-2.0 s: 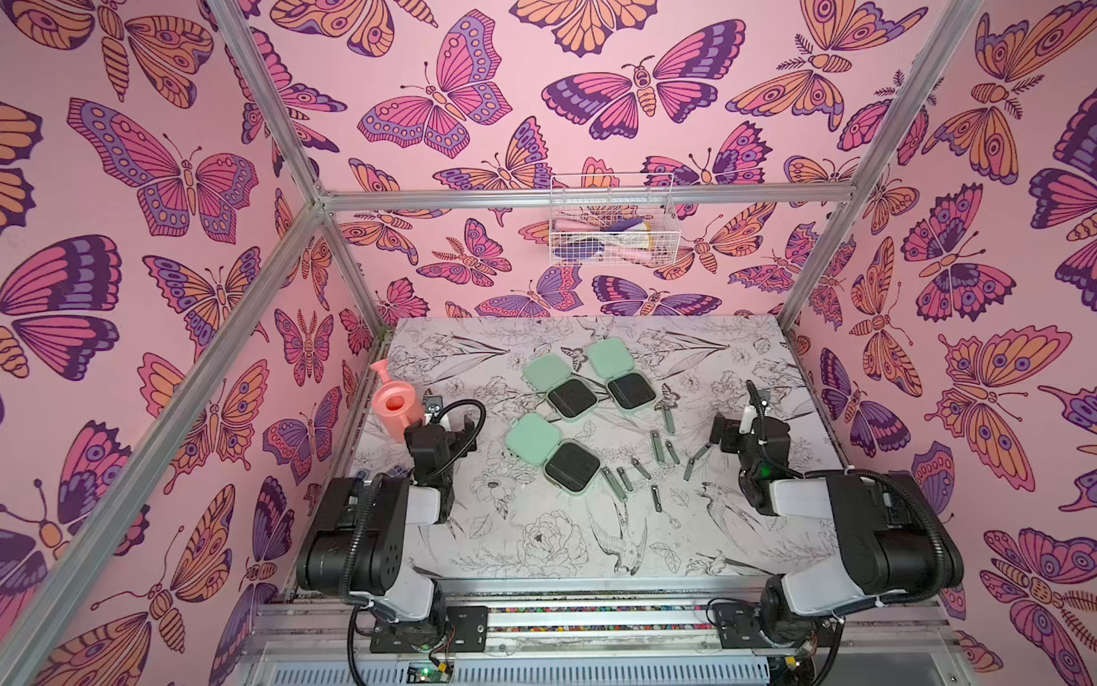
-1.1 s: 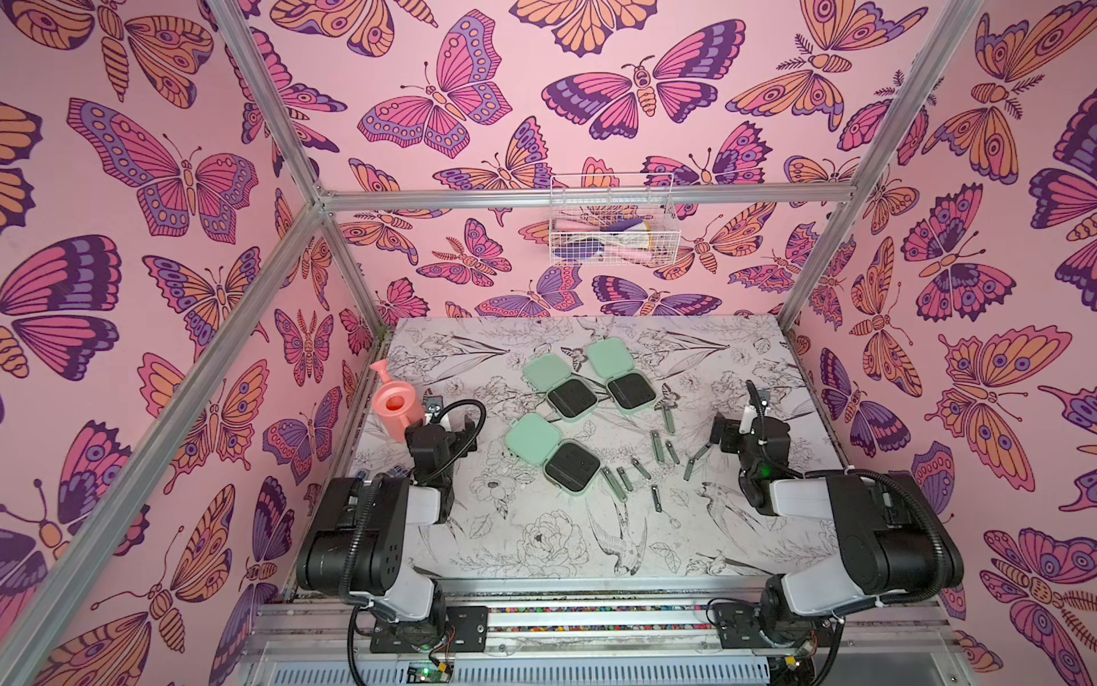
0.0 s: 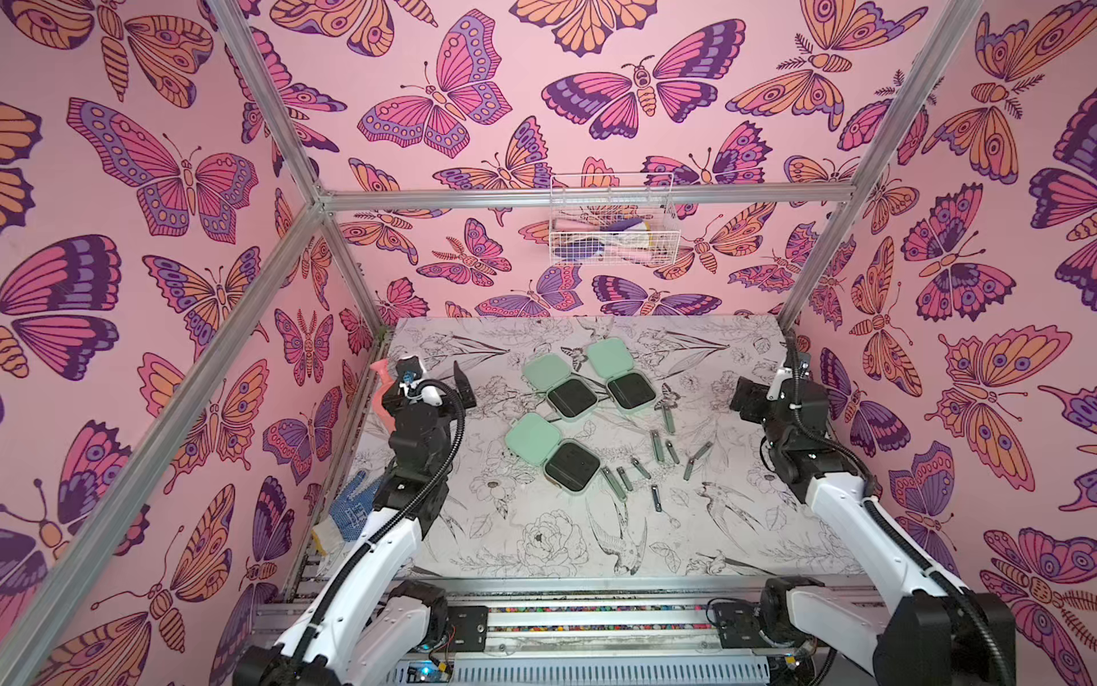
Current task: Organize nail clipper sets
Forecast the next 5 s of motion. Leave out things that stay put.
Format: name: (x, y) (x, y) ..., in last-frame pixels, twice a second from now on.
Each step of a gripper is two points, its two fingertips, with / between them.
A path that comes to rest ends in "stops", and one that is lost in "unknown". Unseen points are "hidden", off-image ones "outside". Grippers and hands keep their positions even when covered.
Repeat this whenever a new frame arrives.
robot's left gripper: (406, 375)/(456, 363) (472, 431)/(510, 426) (521, 515)/(550, 504) (532, 503)/(549, 489) (539, 495)/(552, 481) (531, 492)/(542, 481) (531, 492)/(542, 481) (534, 489)/(544, 480) (531, 487)/(541, 477) (523, 481)/(533, 471) (508, 478)/(518, 468)
robot's right gripper: (740, 380)/(782, 390) (703, 428)/(741, 430) (609, 459)/(623, 455) (584, 458)/(596, 453) (583, 459)/(591, 457) (584, 463)/(592, 463) (585, 467)/(591, 467) (580, 466)/(592, 466) (595, 457)/(609, 455) (607, 473)/(622, 469) (609, 484)/(625, 480)

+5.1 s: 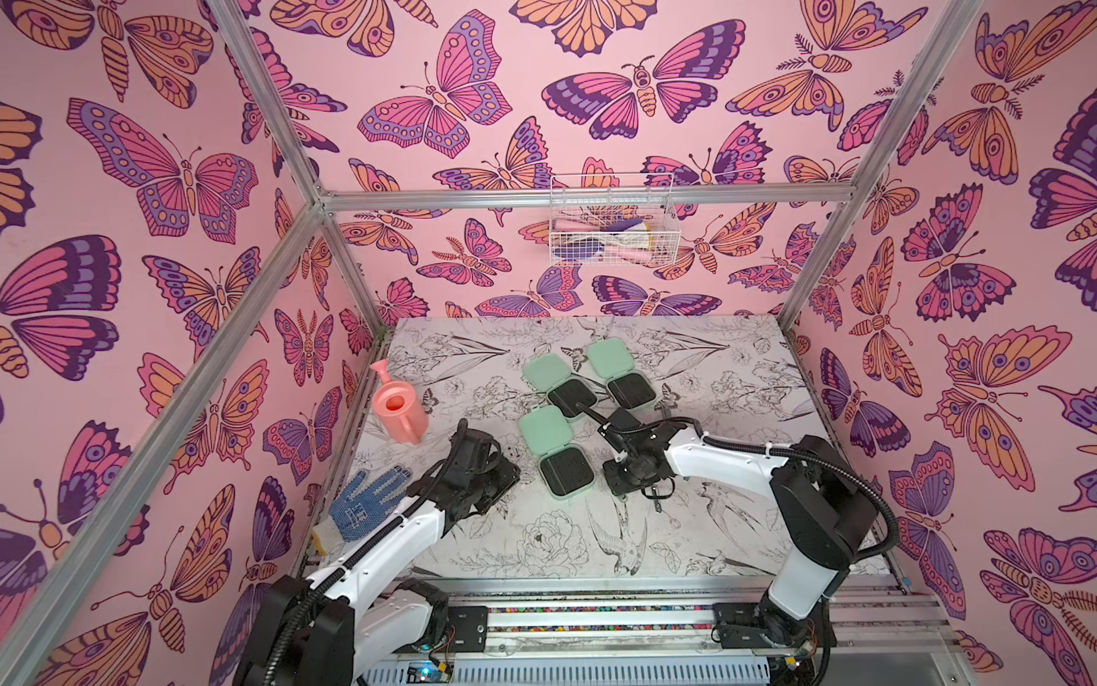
large green nail clipper: (614, 484) (614, 484) (614, 484) (614, 484) (614, 484) (614, 484) (614, 484) hidden (565, 473) stops
robot's right gripper: (609, 486)/(625, 481) (610, 486)/(624, 482) (608, 490)/(620, 486) (609, 489)/(620, 486) (605, 483)/(614, 480) (604, 483)/(614, 480) (608, 484)/(614, 482) (579, 471)/(586, 468) (561, 474)/(568, 471) stops

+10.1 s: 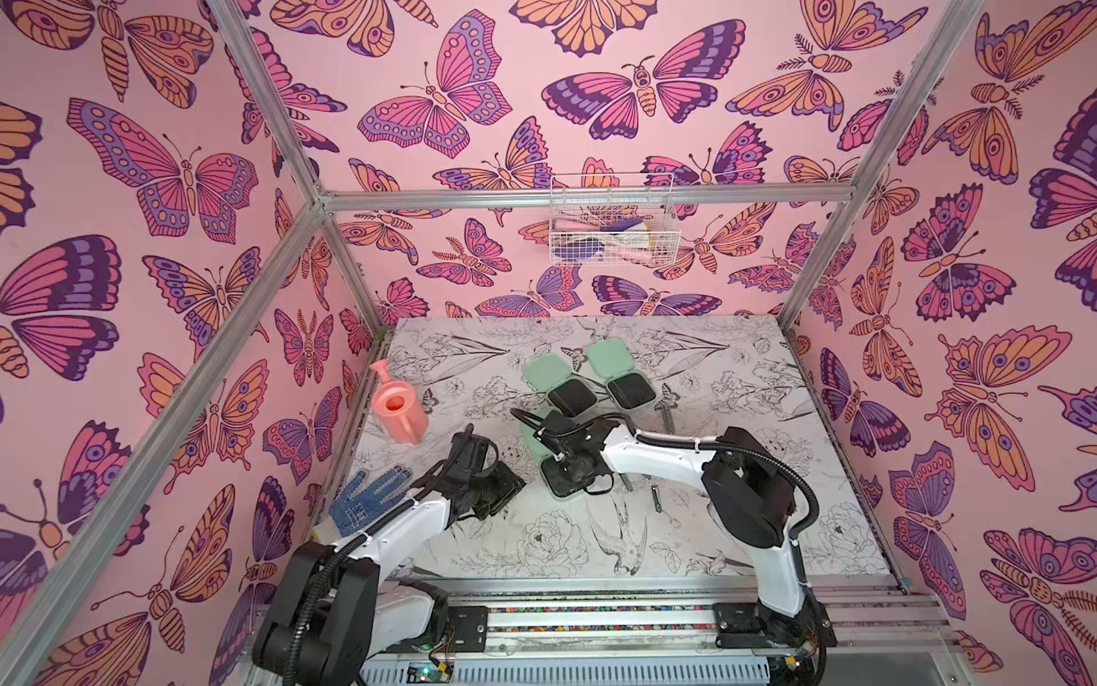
robot's left gripper: (512, 495)/(524, 483) (515, 495)/(528, 483) (536, 491)/(550, 480) stops
robot's right gripper: (559, 480)/(562, 479) (564, 473)/(567, 471) (588, 452)/(598, 448) (621, 462)/(632, 460) (618, 479)/(631, 476) (633, 461)/(646, 458) (639, 456)/(651, 453) (636, 467)/(648, 464) (636, 471)/(646, 469) (635, 469)/(642, 467) (630, 468)/(634, 467)

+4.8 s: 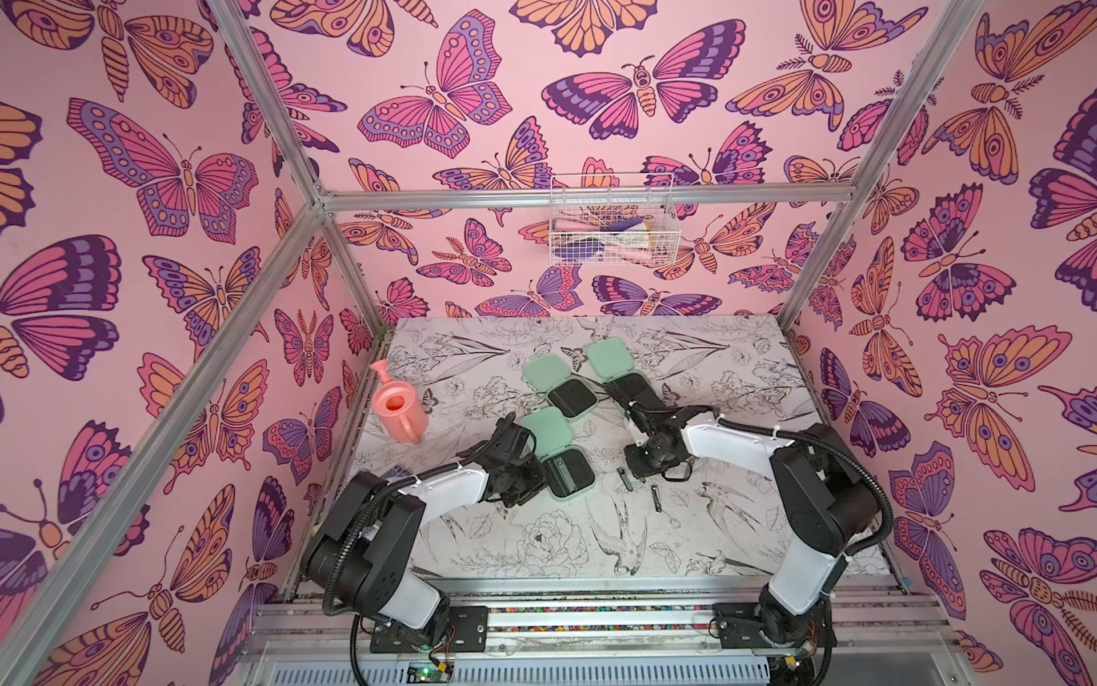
small green nail clipper: (641, 468) hidden (581, 468) stops
robot's right gripper: (634, 470)/(639, 468) (608, 457)/(612, 455) (574, 474)/(578, 471) stops

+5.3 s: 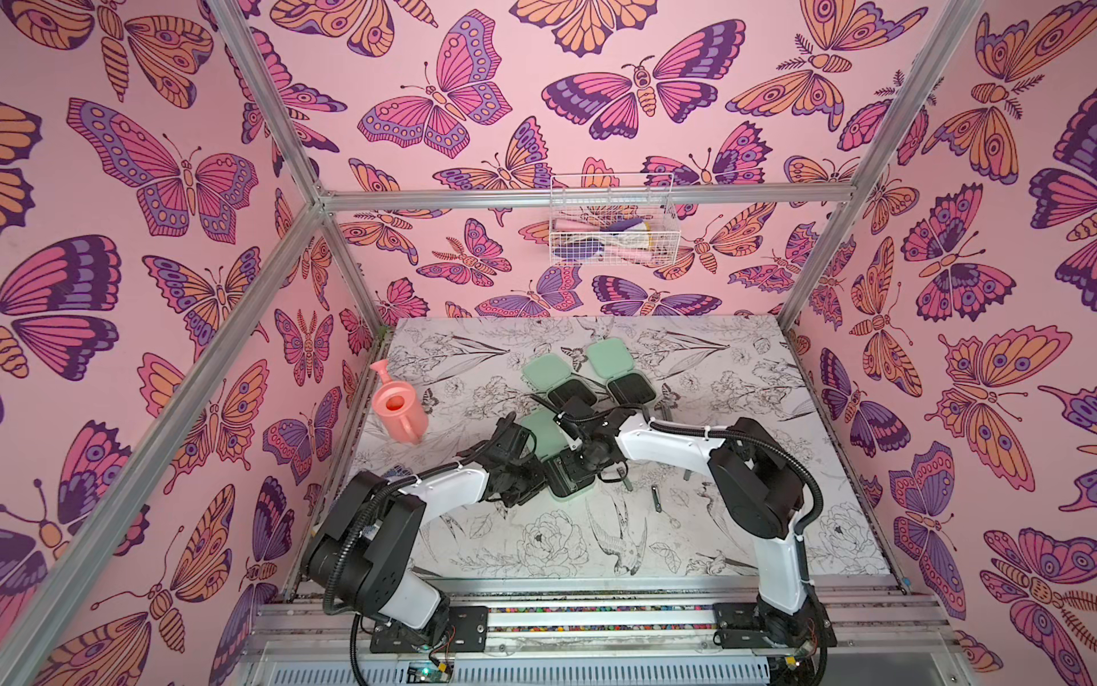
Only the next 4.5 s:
robot's right gripper: (571, 471)/(577, 468) (571, 469)/(579, 465) (571, 468)/(580, 465) (570, 470)/(577, 467) (572, 466)/(573, 466) (571, 469)/(571, 469) (581, 464)/(582, 463) (694, 452)/(706, 453) stops

